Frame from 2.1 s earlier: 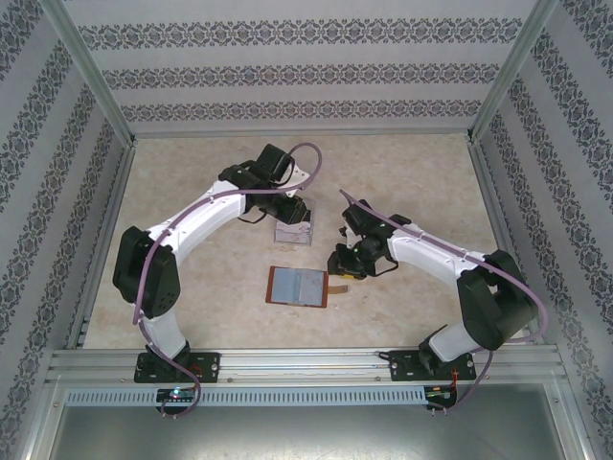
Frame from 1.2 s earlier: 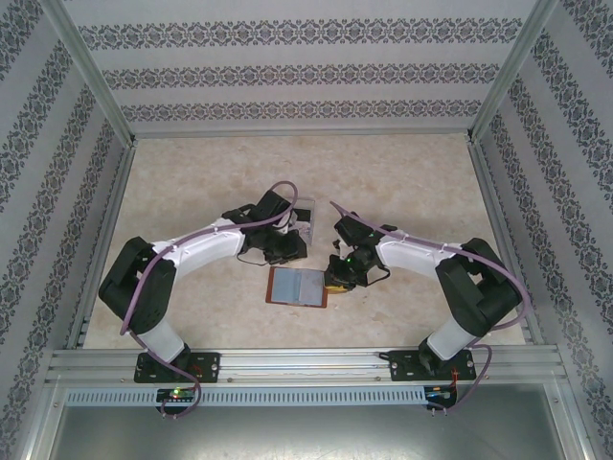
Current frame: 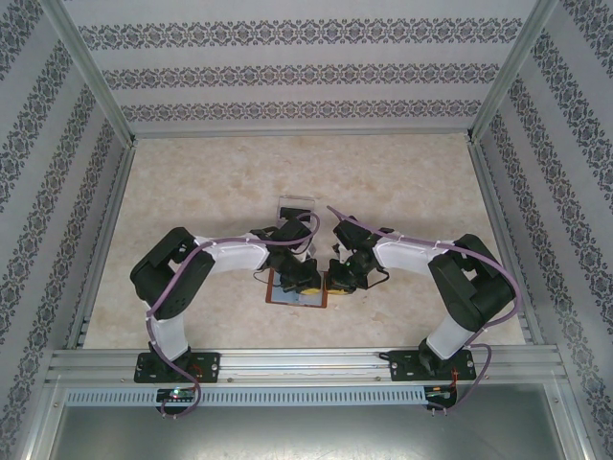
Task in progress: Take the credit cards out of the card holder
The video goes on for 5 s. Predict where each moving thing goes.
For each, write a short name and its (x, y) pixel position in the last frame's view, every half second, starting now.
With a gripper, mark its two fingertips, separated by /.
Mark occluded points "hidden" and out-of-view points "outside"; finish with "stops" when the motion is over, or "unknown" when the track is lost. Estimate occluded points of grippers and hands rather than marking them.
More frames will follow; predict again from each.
robot's left gripper: (321, 293)/(322, 292) (315, 293)/(321, 292) (306, 293)/(315, 292) (300, 289)/(311, 289) (294, 287)/(308, 289) (291, 286)/(298, 287) (288, 287)/(290, 288) (278, 293)/(284, 294) (265, 292)/(272, 294) (279, 281)/(284, 282) (308, 283)/(311, 282)

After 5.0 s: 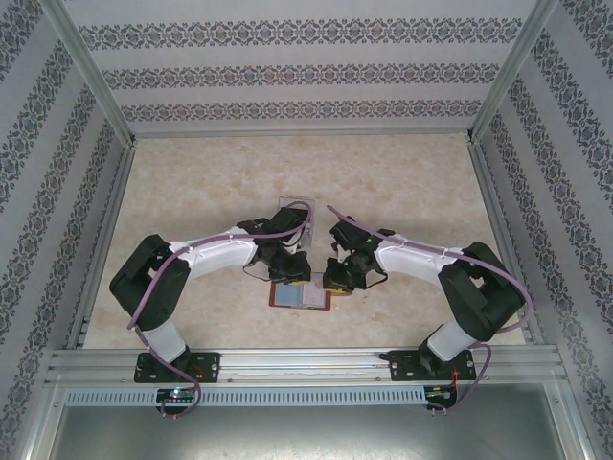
pale pink credit card: (314, 290) (313, 290) (311, 288) (310, 288) (307, 288) (305, 288) stops
robot's left gripper: (308, 283)/(311, 282) (307, 284)/(310, 283) (305, 286)/(308, 285) (303, 287)/(310, 286) (300, 288)/(307, 287) (296, 286)/(303, 284) (294, 290)/(301, 288) (296, 289)/(303, 287) (299, 288)/(303, 287) (301, 287)/(302, 286) (297, 287)/(298, 286)
robot's right gripper: (323, 290)/(328, 291) (319, 290)/(324, 291) (319, 290)/(323, 291) (318, 290)/(322, 291) (318, 290)/(322, 291) (318, 290)/(322, 291) (317, 290)/(321, 291) (312, 291)/(316, 292) stops

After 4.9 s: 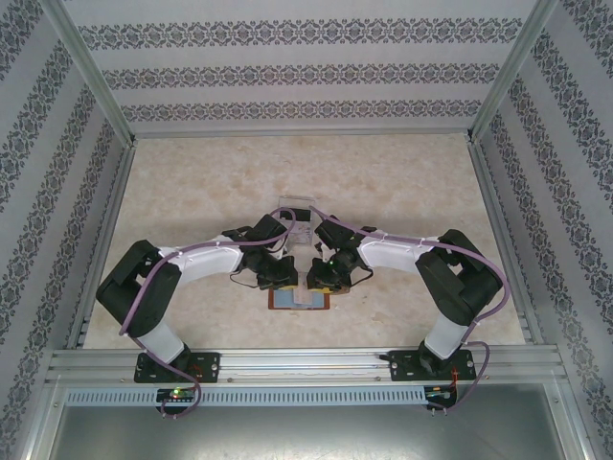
pale pink credit card: (303, 287) (299, 287) (295, 283) (291, 278) (287, 269) (284, 256) (282, 242) (286, 226) (288, 225) (290, 229) (290, 231)
robot's left gripper: (298, 287)/(299, 287) (295, 286)/(295, 286) (291, 286)/(291, 286) (290, 277)/(290, 277) (289, 264)/(289, 264) (290, 257)/(290, 257) (288, 240)/(288, 240) (292, 222)/(292, 222) (292, 217)/(292, 217) (293, 228)/(293, 228) (294, 227)/(293, 231)
robot's right gripper: (308, 290)/(315, 292) (308, 291)/(315, 292) (308, 291)/(315, 292) (309, 290)/(315, 291) (314, 285)/(321, 286) (331, 271)/(337, 272) (341, 261)/(347, 263) stops

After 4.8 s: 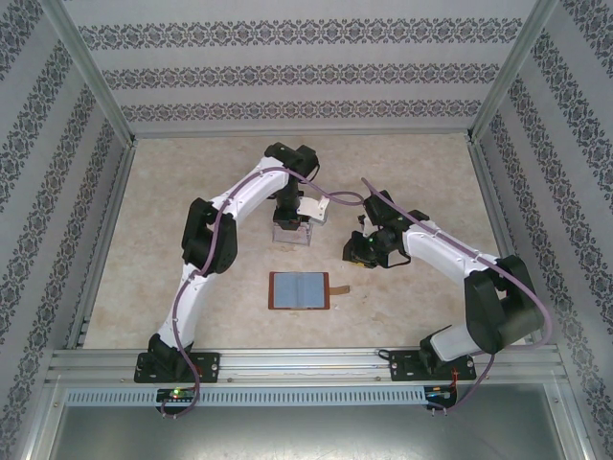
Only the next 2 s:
robot's left gripper: (295, 229)/(295, 230) (294, 218)/(293, 225) (275, 213)/(283, 243) (218, 220)/(245, 238) (176, 222)/(208, 221)
robot's right gripper: (343, 260)/(350, 262) (343, 256)/(351, 258) (359, 238)/(387, 243) (382, 224)/(413, 227) (398, 214)/(430, 216)

